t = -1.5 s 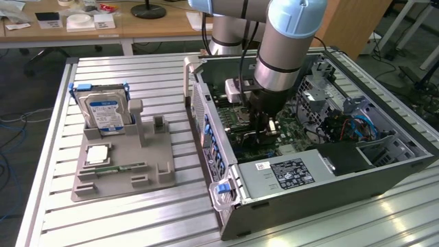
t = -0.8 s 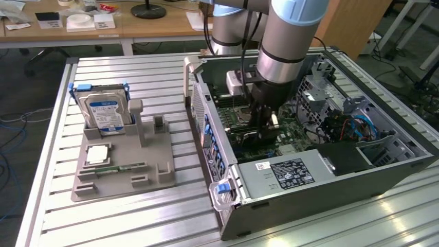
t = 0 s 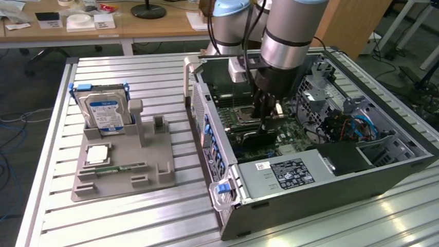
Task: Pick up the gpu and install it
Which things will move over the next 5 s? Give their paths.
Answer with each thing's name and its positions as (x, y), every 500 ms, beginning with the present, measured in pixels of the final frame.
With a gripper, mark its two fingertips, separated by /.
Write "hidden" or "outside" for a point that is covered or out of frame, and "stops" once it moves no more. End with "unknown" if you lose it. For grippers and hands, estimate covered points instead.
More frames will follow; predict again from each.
black robot gripper: (261, 132)/(256, 117) (262, 128)/(257, 113) (263, 124)/(258, 109) (263, 123)/(258, 108) (263, 123)/(258, 108) (263, 123)/(258, 108) (262, 120)/(259, 112) (261, 118)/(259, 114) stops

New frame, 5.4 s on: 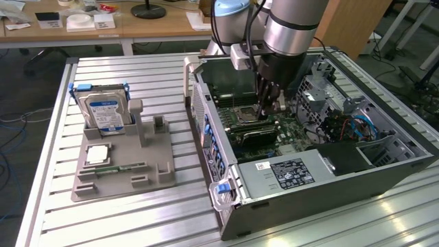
black robot gripper: (260, 119)/(259, 117) (259, 119)/(258, 117) (259, 120)/(258, 118) (259, 121)/(257, 119) (258, 122)/(257, 120) (257, 123)/(256, 121) (256, 125)/(255, 122) (255, 126)/(254, 124) (254, 128)/(253, 126) stops

